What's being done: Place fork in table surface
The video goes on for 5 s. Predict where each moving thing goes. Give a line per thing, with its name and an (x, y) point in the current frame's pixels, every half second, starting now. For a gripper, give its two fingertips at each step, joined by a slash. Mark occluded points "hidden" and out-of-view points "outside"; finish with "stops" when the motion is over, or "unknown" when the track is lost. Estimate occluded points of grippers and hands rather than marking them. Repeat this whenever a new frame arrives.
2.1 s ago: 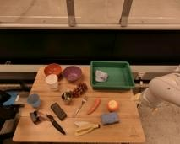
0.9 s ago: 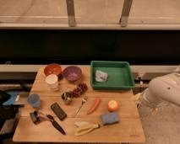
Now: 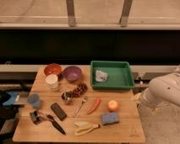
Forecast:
robot's right gripper: (133, 100)/(155, 112) (132, 100)/(154, 111) (115, 94)/(136, 101) (96, 92)/(117, 96) (96, 92)/(117, 96) (87, 92)/(107, 93) (77, 93)/(97, 91) (77, 94)/(96, 92) (77, 96)/(95, 95) (76, 96)/(93, 94) (78, 99)/(94, 96)

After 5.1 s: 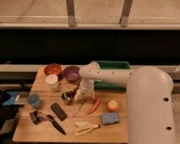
metal fork: (81, 106) (81, 106) (79, 108) (79, 110) (80, 111) (82, 105) (84, 96) (86, 88) (86, 92) (82, 99) (80, 105)
robot's right gripper: (78, 99)/(94, 97) (77, 100)/(91, 98) (83, 99)/(87, 98) (84, 100)/(85, 100) (84, 100)/(85, 100) (85, 96)/(86, 96) (88, 82)/(89, 82) (90, 76)/(92, 76) (90, 83)/(92, 83) (89, 90)/(90, 89) (86, 94)/(91, 94)

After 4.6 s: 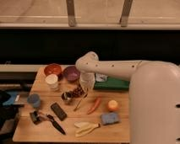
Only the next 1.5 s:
metal fork: (81, 100) (80, 106) (80, 108) (79, 108)
robot's right gripper: (89, 91)/(90, 91) (86, 95)/(92, 94) (79, 97)/(95, 95) (78, 97)/(95, 95)

